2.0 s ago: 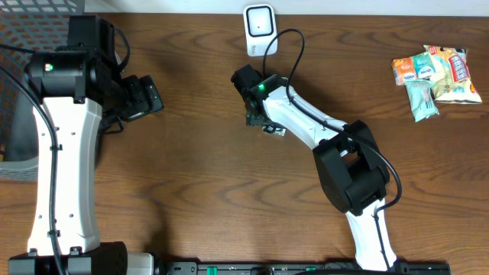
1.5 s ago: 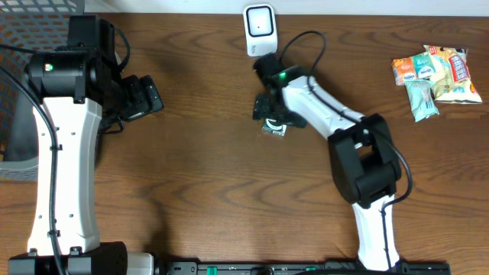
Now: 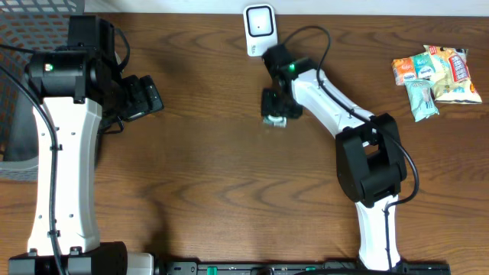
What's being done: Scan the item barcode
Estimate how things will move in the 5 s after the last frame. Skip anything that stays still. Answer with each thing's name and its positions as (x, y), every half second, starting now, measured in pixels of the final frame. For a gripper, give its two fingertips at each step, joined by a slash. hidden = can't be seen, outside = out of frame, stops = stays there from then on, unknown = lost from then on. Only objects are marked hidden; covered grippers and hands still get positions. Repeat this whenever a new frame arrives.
small dark green packet with round white label: (274, 118) hidden hidden hidden hidden hidden (403, 29) (409, 31) (414, 35) stops
robot's right gripper: (264, 109)/(281, 111) (250, 28)/(268, 28) outside outside (251, 0)/outside outside/(373, 2) (419, 33)/(457, 46) (412, 25)/(451, 38) (397, 33)/(431, 46) (370, 69)/(414, 77) (344, 141)/(387, 143)

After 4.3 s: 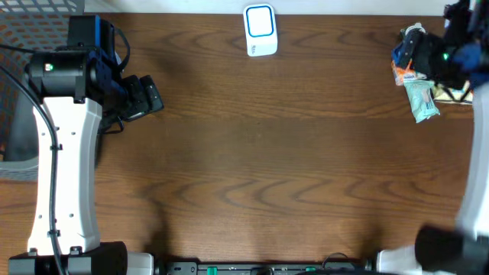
robot's right gripper: (394, 51)/(430, 65) (343, 121)/(386, 122) (344, 149)/(387, 151) (343, 143)/(385, 143) (352, 161)/(396, 151) (349, 151)/(393, 143) (350, 155)/(390, 152) stops

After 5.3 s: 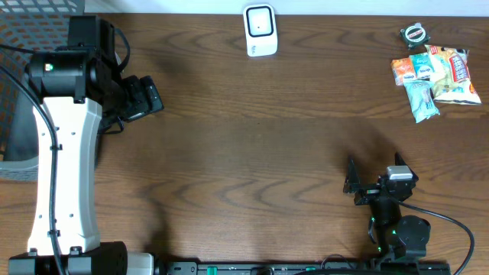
robot's left gripper: (113, 120)/(156, 105) (136, 118)/(179, 112) (122, 180)/(167, 178) (128, 178)/(171, 180) (135, 157)/(176, 160) (135, 147)/(176, 152) (140, 153)/(181, 159) (137, 155)/(177, 158) stops

